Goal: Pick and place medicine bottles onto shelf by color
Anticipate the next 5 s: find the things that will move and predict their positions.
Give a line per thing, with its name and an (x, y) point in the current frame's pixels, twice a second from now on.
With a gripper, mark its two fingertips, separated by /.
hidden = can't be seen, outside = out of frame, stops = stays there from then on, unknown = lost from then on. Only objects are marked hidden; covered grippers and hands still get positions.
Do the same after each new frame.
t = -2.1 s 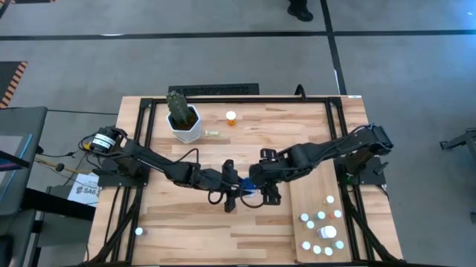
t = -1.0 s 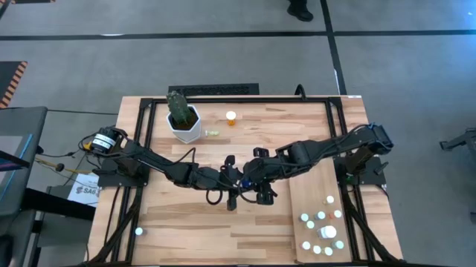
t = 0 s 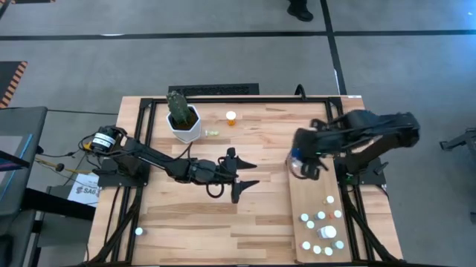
white jar with blue lid: (297, 157) (314, 159) (323, 163) (322, 164) (321, 164) (321, 165) (321, 166) (320, 167) (319, 168) stops
robot's right gripper: (296, 160)/(298, 149) (316, 159)/(323, 151) (322, 164)/(329, 158) (319, 163)/(327, 158) (317, 164)/(326, 159) (318, 165)/(329, 160) (318, 166)/(328, 160) (318, 168)/(327, 162) (312, 172)/(320, 164) (318, 169)/(326, 161) (319, 172)/(327, 163)

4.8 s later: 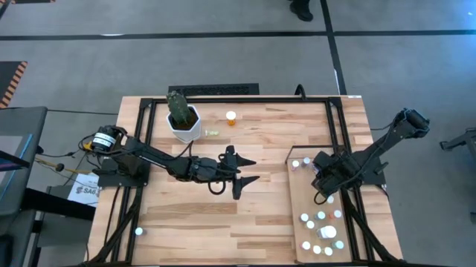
robot's left gripper: (256, 164)/(259, 176) (251, 151)/(257, 163) (246, 157)/(251, 169) stops
robot's right gripper: (319, 172)/(326, 163) (321, 173)/(327, 163) (320, 173)/(325, 163) (319, 173)/(325, 163) (321, 170)/(327, 161) (319, 171)/(327, 163) (318, 171)/(326, 163) (316, 172)/(329, 161) (315, 169)/(330, 158) (291, 158)/(304, 144) (278, 151)/(292, 138)

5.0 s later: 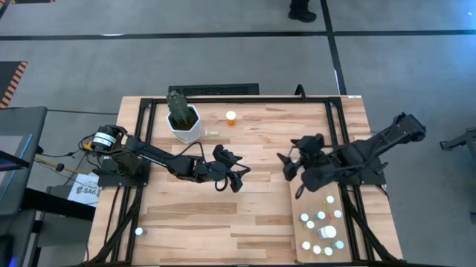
robot's left gripper: (243, 158)/(249, 169) (243, 158)/(249, 169) (243, 156)/(250, 165) (228, 160)/(237, 165) (233, 178)/(239, 186) (202, 208)/(206, 218) (158, 226)/(164, 237) (148, 224)/(148, 238) (142, 225)/(141, 240) (143, 221)/(142, 235) (140, 227)/(139, 236)
robot's right gripper: (278, 151)/(292, 138) (264, 156)/(274, 140) (264, 153)/(274, 136) (265, 147)/(276, 130) (266, 145)/(277, 128) (266, 145)/(277, 128) (264, 145)/(275, 128) stops

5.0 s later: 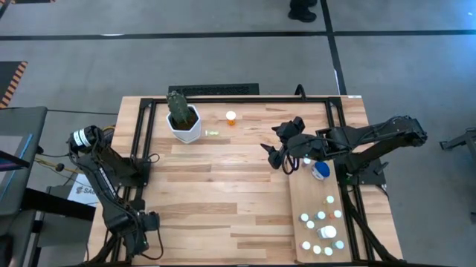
robot's left gripper: (140, 227)/(139, 236) (140, 229)/(139, 238) (140, 231)/(140, 236) (160, 220)/(160, 225) (203, 184)/(204, 187) (220, 178)/(222, 181) (224, 171)/(226, 175) (227, 169)/(229, 175) (227, 166)/(230, 174) (212, 159)/(216, 168) (210, 168)/(216, 174)
robot's right gripper: (260, 143)/(272, 127) (261, 143)/(272, 127) (261, 143)/(272, 127) (262, 146)/(272, 129) (270, 155)/(278, 136) (270, 156)/(279, 137) (271, 156)/(279, 137) (271, 156)/(280, 137) (271, 156)/(280, 137) (275, 158)/(283, 139) (264, 160)/(272, 142)

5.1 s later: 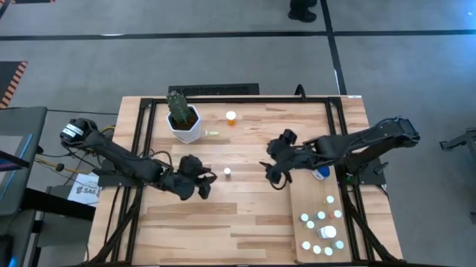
robot's left gripper: (212, 169)/(217, 176) (210, 180)/(215, 187) (205, 193)/(209, 200) (203, 194)/(207, 201) (202, 193)/(207, 201) (201, 192)/(206, 199) (201, 192)/(205, 199) (201, 192)/(205, 199) (201, 191)/(205, 198) (203, 184)/(208, 191) (205, 176)/(211, 183)
robot's right gripper: (261, 161)/(269, 143) (238, 163)/(245, 145) (226, 173)/(231, 156) (225, 176)/(229, 158) (224, 174)/(228, 157) (224, 173)/(228, 158) (225, 174)/(228, 164) (226, 173)/(228, 168) (241, 170)/(242, 164) (273, 179)/(275, 173) (295, 182)/(299, 176)

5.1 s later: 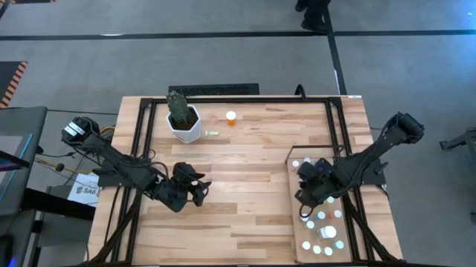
robot's left gripper: (205, 175)/(211, 182) (206, 175)/(211, 182) (206, 175)/(211, 182) (206, 175)/(211, 182) (206, 173)/(211, 180) (207, 176)/(213, 183) (207, 180)/(211, 188) (208, 178)/(212, 186) (210, 172)/(215, 180) (215, 175)/(220, 181) (213, 182)/(218, 188)
robot's right gripper: (298, 181)/(302, 175) (300, 174)/(305, 170) (299, 174)/(306, 169) (298, 177)/(307, 169) (282, 178)/(289, 168) (260, 166)/(264, 153) (255, 145)/(261, 135) (251, 130)/(259, 123) (245, 132)/(252, 124) (239, 135)/(243, 125) (230, 125)/(236, 116)

